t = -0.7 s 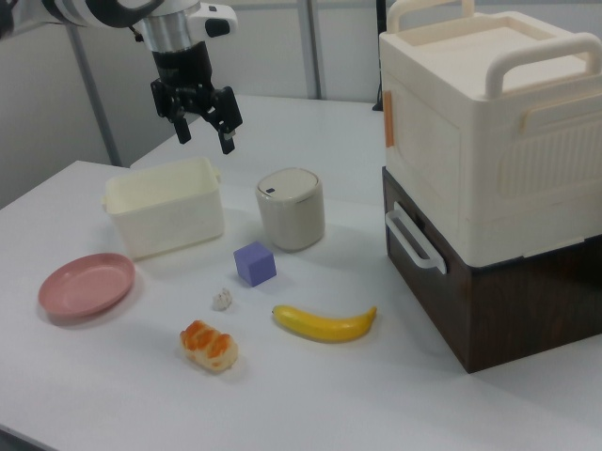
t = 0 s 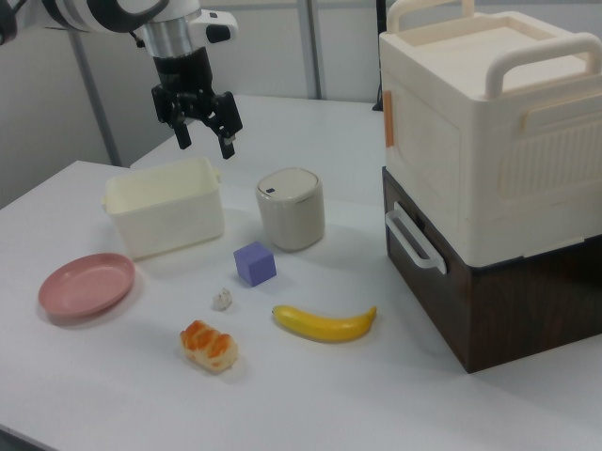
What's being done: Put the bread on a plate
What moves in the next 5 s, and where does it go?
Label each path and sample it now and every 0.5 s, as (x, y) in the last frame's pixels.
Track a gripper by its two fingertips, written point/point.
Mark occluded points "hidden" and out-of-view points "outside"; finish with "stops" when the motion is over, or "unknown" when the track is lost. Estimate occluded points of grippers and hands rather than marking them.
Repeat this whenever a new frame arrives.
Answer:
bread roll: (209, 346) (209, 346) (209, 346) (209, 346) (209, 346) (209, 346) (210, 345) (212, 345) (196, 321) (167, 280) (138, 238)
gripper: (229, 157)/(190, 149) (222, 168)/(182, 160) (193, 205)/(151, 203) (198, 255)/(154, 260) (219, 280)/(171, 301) (224, 312)/(179, 340) (230, 325)/(186, 354) (233, 332)/(196, 359) (221, 339)/(215, 343) (180, 290)/(175, 292) (132, 248)/(129, 247)

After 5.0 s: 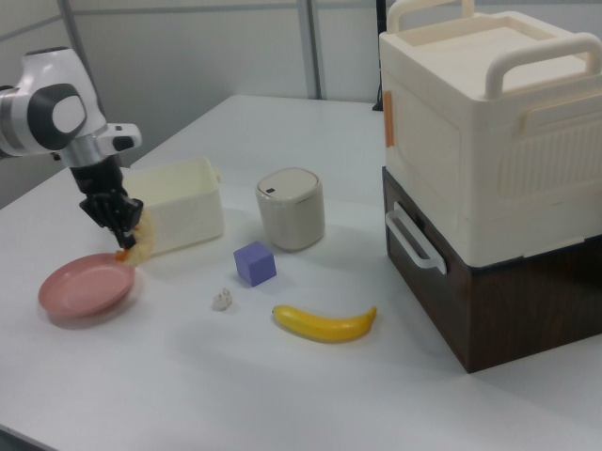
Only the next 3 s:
bread roll: (136, 237) (95, 256) (78, 268) (84, 272) (90, 275) stops
gripper: (132, 247)/(128, 246) (64, 262)/(61, 262) (82, 264)/(63, 263) (142, 238)/(111, 240) (219, 183)/(184, 178) (231, 160)/(197, 152) (228, 156)/(193, 147)

